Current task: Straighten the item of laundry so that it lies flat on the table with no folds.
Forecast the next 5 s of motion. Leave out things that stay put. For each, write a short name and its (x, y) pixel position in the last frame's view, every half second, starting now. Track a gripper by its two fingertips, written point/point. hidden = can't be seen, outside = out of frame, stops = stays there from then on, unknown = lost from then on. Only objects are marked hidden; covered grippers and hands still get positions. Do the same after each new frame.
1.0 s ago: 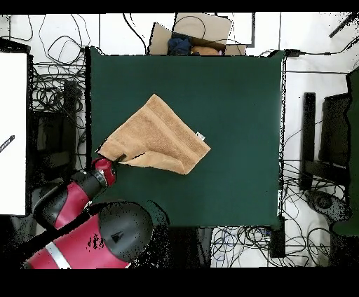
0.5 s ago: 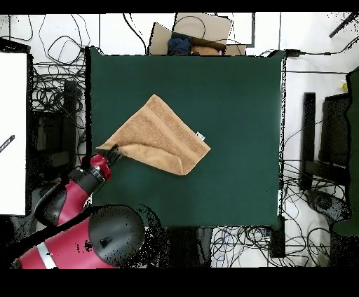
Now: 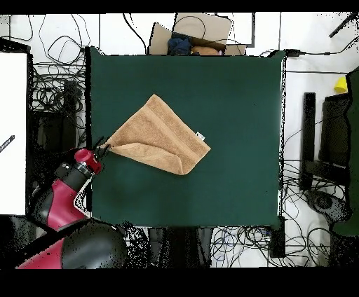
gripper: (103, 138)/(108, 145) (106, 140)/(111, 147) (118, 144)/(121, 152) (123, 144)/(126, 152) (135, 138)/(139, 148) (147, 133)/(151, 144) (157, 126)/(162, 136) (168, 124)/(172, 134) (173, 124)/(177, 134) (174, 127)/(177, 136) (177, 131)/(178, 141)

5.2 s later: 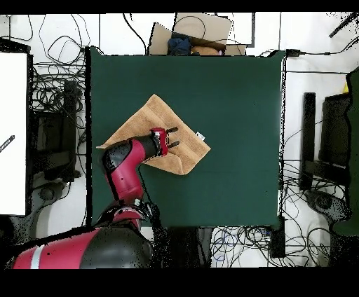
gripper: (177, 131)/(179, 141) (177, 129)/(178, 139) (178, 128)/(179, 138) (181, 131)/(180, 141) (176, 136)/(174, 145) (169, 139)/(167, 149) (168, 143)/(166, 153) (162, 148)/(160, 158) (158, 150)/(157, 160) (154, 152)/(153, 162) (148, 157)/(148, 167)

